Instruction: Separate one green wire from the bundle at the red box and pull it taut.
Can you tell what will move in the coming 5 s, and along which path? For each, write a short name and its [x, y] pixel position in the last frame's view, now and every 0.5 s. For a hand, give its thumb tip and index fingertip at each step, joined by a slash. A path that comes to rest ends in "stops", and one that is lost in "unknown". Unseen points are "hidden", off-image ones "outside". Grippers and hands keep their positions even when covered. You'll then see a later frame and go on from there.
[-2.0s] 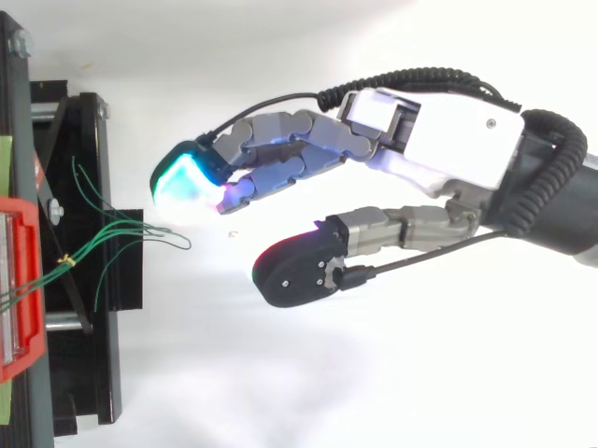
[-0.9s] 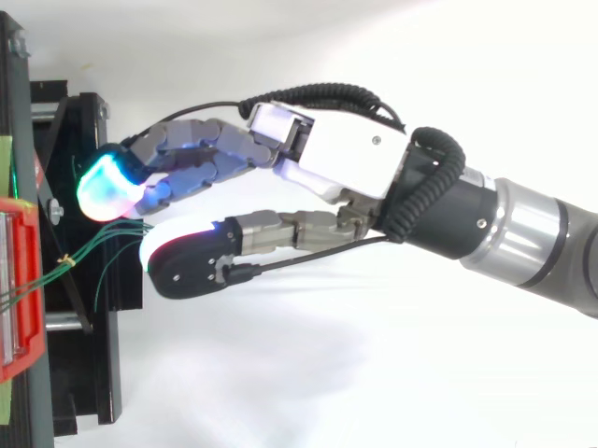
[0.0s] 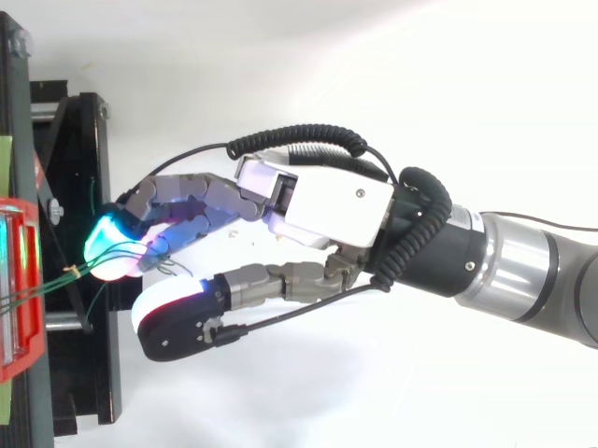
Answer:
green wire bundle: [105, 259] [108, 259] [108, 258] [116, 286] [125, 304] [129, 315] [125, 329] [127, 338] [126, 358] stops
five-fingered robot hand: [136, 312]/[107, 273] [142, 304]/[121, 269] [136, 296]/[116, 259] [119, 343]/[101, 298] [115, 349]/[101, 327] [105, 353]/[97, 340] [97, 364]/[97, 351] [94, 372]/[96, 361] [94, 398]/[92, 378] [100, 415]/[97, 385] [94, 391]/[106, 379]

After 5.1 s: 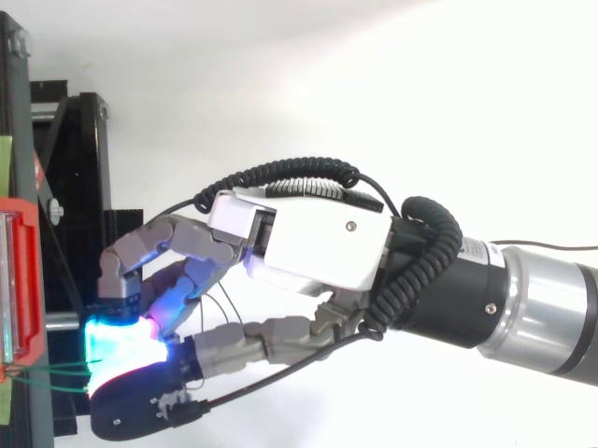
green wire bundle: [131, 357] [132, 357] [139, 354] [154, 348] [158, 349] [160, 349] [160, 344] [159, 338] [160, 334] [162, 338] [163, 339]
five-fingered robot hand: [93, 385]/[108, 377] [100, 395]/[111, 378] [113, 394]/[123, 374] [133, 375]/[151, 363] [137, 379]/[153, 364] [144, 389]/[150, 366] [142, 381]/[150, 360] [131, 361]/[148, 349] [130, 360]/[149, 346] [141, 372]/[153, 348] [139, 359]/[156, 345]

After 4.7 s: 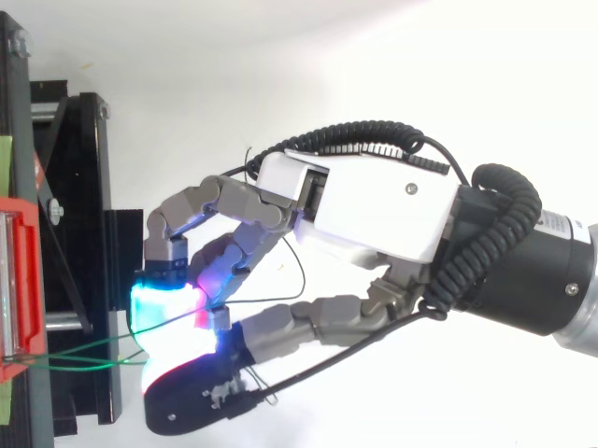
green wire bundle: [163, 342] [163, 337] [163, 335] [164, 332] [164, 332] [166, 329] [168, 330] [159, 338] stops
five-fingered robot hand: [146, 377]/[155, 349] [135, 346]/[157, 342] [132, 337]/[157, 340] [133, 339]/[157, 340] [130, 342]/[149, 341] [151, 329]/[164, 331] [173, 321]/[179, 332] [198, 334]/[199, 350] [202, 342]/[201, 359] [202, 344]/[200, 361] [202, 350]/[200, 366]

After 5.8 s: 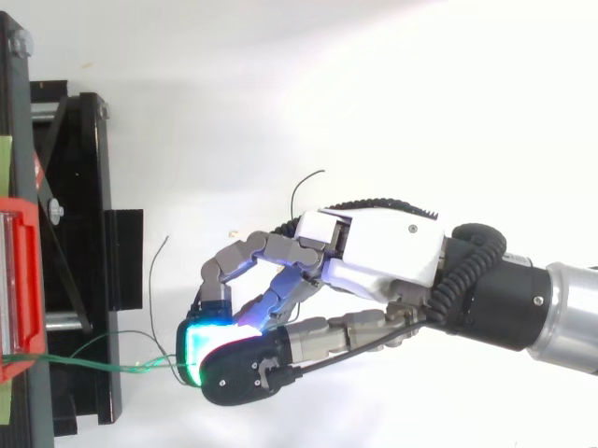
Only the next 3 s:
green wire bundle: [159, 343] [160, 351] [161, 354] [161, 356] [161, 358] [162, 361] [163, 363]
five-fingered robot hand: [203, 362]/[201, 375] [204, 374]/[202, 387] [204, 378]/[202, 391] [204, 382]/[202, 394] [205, 387]/[202, 399] [205, 393]/[202, 404] [206, 398]/[203, 409]

